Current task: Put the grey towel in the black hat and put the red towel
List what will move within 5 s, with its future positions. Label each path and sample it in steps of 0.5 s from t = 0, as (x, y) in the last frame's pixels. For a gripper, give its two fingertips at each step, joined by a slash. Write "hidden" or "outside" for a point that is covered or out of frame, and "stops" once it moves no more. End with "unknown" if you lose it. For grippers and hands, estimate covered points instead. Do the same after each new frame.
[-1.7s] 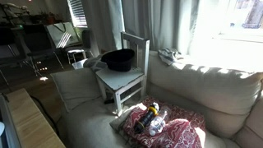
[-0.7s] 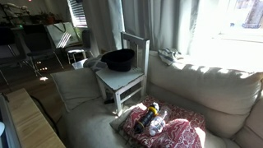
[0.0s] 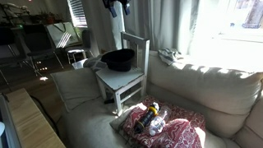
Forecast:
gripper: (128, 15)/(116, 17) (137, 18)/(125, 20) (142, 18)/(131, 19) (156, 33)/(149, 29) (163, 42)/(159, 35) (166, 43)/(162, 36) (164, 54)/(162, 47) (168, 56)/(167, 47) (172, 60)/(171, 50) (172, 60)/(172, 56) (175, 57)/(175, 56)

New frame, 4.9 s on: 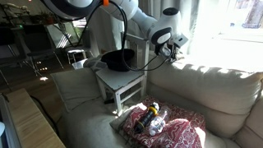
grey striped towel: (171, 55) (181, 46) (191, 37) (185, 24) (167, 15) (159, 13) (140, 14) (120, 15) (111, 22) (113, 33) (115, 45)
gripper: (174, 58)/(174, 57) (183, 45)/(183, 44) (191, 23)/(192, 22) outside outside outside outside outside outside (109, 12)/(109, 11) (112, 28)/(112, 27)

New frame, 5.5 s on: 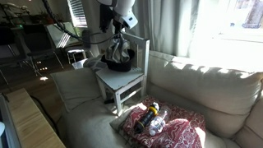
grey striped towel: (118, 50) (117, 51) (116, 52) (116, 54) (115, 54) (115, 54) (115, 56) (115, 56) (115, 56) (115, 56) (117, 56)
gripper: (116, 39)/(116, 38) (116, 43)/(115, 37) (123, 45)/(120, 36) (125, 52)/(122, 43) (125, 57)/(122, 48) (126, 56)/(123, 46) (127, 64)/(124, 53) (127, 67)/(123, 56) (125, 66)/(123, 58) (123, 60)/(123, 60) (126, 55)/(126, 54)

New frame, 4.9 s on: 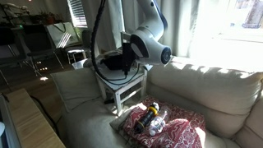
grey striped towel: (115, 56) (123, 55) (131, 54) (136, 53) (139, 53) (148, 55) (156, 64) (155, 73) (162, 81) (163, 86) (166, 89)
black hat: (118, 61) (125, 61) (132, 60) (138, 61) (141, 61) (148, 64) (157, 72) (156, 81) (162, 88) (164, 93) (167, 97)
gripper: (125, 57)/(125, 56) (130, 51)/(130, 51) (139, 53)/(139, 52) (150, 53)/(150, 52) (150, 53)/(150, 52) (160, 58)/(161, 57) (168, 70)/(168, 69) (165, 80)/(166, 79) (172, 87)/(172, 86) (173, 92)/(174, 91) (177, 100)/(179, 96)

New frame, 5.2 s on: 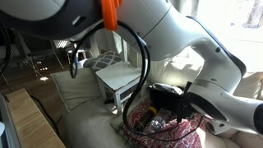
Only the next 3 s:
gripper: (182, 106)/(185, 98) (200, 107)/(201, 90) (205, 82)/(201, 62) (182, 59)/(176, 36) (171, 51)/(161, 26) (167, 39)/(154, 15) (167, 39)/(154, 15)

